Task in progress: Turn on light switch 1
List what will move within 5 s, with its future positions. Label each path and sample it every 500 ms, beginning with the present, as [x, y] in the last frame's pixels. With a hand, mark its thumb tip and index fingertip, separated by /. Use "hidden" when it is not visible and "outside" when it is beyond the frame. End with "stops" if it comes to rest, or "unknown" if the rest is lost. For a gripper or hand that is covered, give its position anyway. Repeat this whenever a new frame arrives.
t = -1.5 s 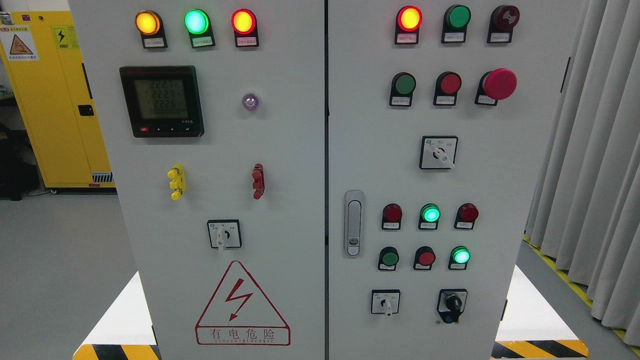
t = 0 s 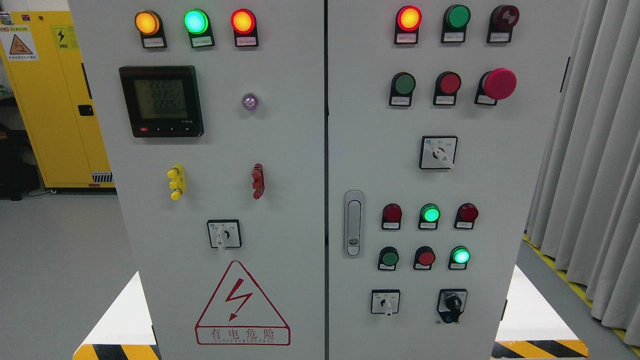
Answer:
grey robot hand: outside outside outside outside outside [201, 334]/[194, 329] [210, 309]/[201, 306] [219, 283]/[209, 283] [221, 269]/[211, 270] [221, 260]/[210, 263] [222, 253]/[211, 257]

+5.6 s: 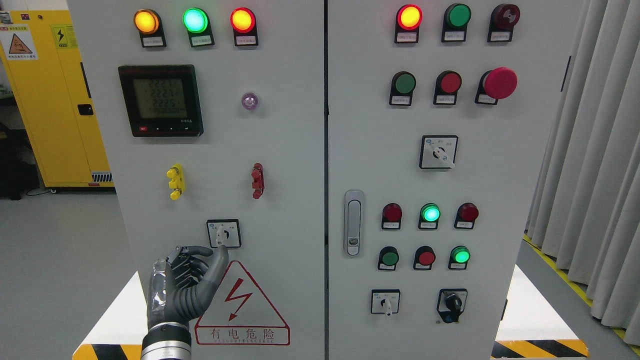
grey robot hand: [222, 247]/[211, 252] [222, 243]/[212, 250] [222, 241]/[212, 249] [222, 239]/[212, 247] [224, 239]/[214, 247] [226, 240]/[216, 249] [228, 239]/[218, 248] stops

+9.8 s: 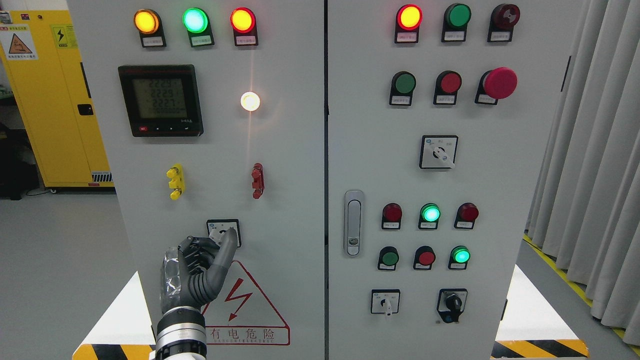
grey robot hand: [231, 230]/[218, 248] [224, 232]/[214, 249] [220, 239]/[209, 256] [209, 267]/[199, 281] outside outside outside outside outside outside outside

